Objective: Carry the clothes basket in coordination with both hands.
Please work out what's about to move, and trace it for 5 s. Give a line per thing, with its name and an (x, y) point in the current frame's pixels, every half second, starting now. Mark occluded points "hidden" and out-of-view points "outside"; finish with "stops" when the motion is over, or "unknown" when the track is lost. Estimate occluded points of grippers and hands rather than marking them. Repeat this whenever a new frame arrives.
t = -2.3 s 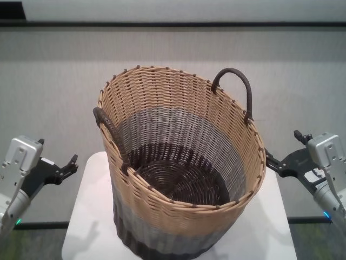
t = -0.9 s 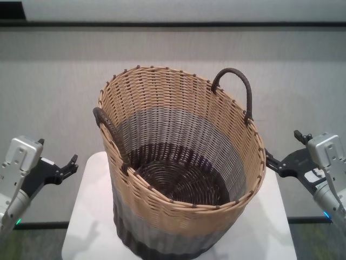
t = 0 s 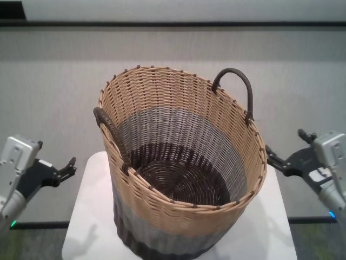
woven clothes basket: (178, 164) (178, 164) (178, 164) (178, 164) (178, 164) (178, 164) (178, 164) (178, 163) (176, 163) (170, 161) (167, 161)
robot's left gripper: (54, 148) (43, 145) (54, 109) (49, 114) (63, 123) (84, 125) (104, 126) (107, 124) (96, 122) (78, 122) (63, 119)
robot's right gripper: (285, 144) (295, 134) (283, 118) (278, 108) (273, 108) (269, 96) (259, 90) (252, 92) (251, 91) (248, 93) (247, 96)

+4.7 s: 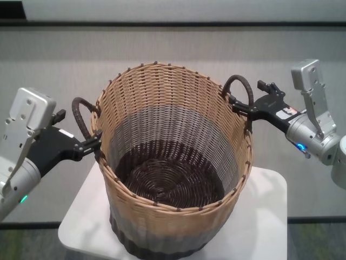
robot's left gripper: (75, 121) (65, 120) (90, 124) (81, 124) stops
robot's right gripper: (246, 94) (249, 98) (252, 97) stops

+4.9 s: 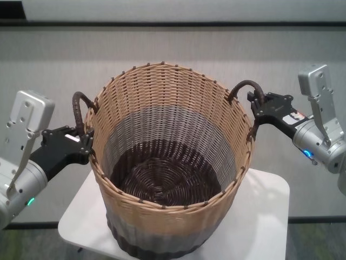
woven clothes basket: (167, 160) (166, 160) (164, 158) (163, 154) stops
white table with rounded corners: (182, 210) (182, 210) (182, 210) (182, 210) (182, 210) (183, 210) (186, 210) (233, 213) (276, 223) (309, 235) (322, 243)
robot's left gripper: (82, 124) (82, 124) (75, 118) (82, 102) (77, 99) stops
robot's right gripper: (254, 98) (254, 98) (251, 92) (250, 86) (253, 82) (252, 83) stops

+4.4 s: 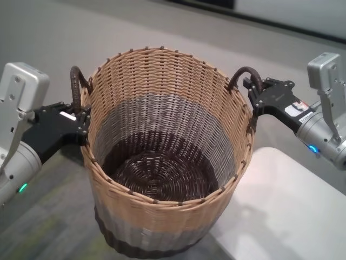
woven clothes basket: (162, 152) (162, 152) (163, 152) (163, 152) (163, 152) (163, 152) (163, 152) (163, 152) (160, 151) (155, 150) (150, 151)
white table with rounded corners: (305, 233) (318, 241) (331, 249) (344, 257) hidden hidden hidden hidden hidden hidden hidden
robot's left gripper: (79, 100) (79, 100) (79, 100) (79, 100) (79, 100) (79, 99) (79, 100) (79, 100) (78, 100) (72, 99) (67, 102)
robot's right gripper: (251, 84) (251, 84) (251, 84) (251, 84) (251, 84) (251, 84) (251, 84) (251, 84) (246, 85) (242, 85) (236, 90)

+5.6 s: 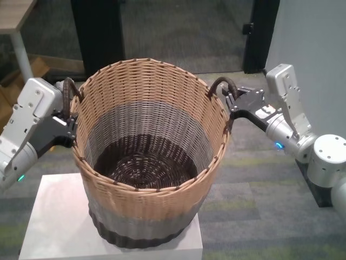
woven clothes basket: (148, 152) (145, 160) (141, 166) (138, 170) (136, 172) stops
robot's left gripper: (69, 107) (65, 115) (59, 123) (56, 130) (54, 136) stops
robot's right gripper: (228, 92) (225, 98) (221, 104) (216, 108) (212, 111) (209, 114) stops

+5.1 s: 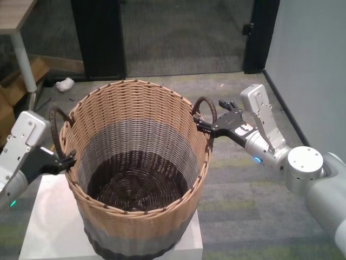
woven clothes basket: (135, 172) (135, 172) (135, 172) (135, 172) (135, 172) (135, 172) (135, 172) (127, 174) (96, 180) (43, 199) (3, 225)
white table with rounded corners: hidden hidden hidden hidden hidden hidden hidden hidden hidden (335, 252) (322, 243)
robot's left gripper: (56, 137) (56, 139) (42, 137) (37, 105) (39, 70) (39, 76) (39, 79) stops
robot's right gripper: (209, 113) (212, 109) (215, 104) (222, 80) (228, 61) (226, 64) stops

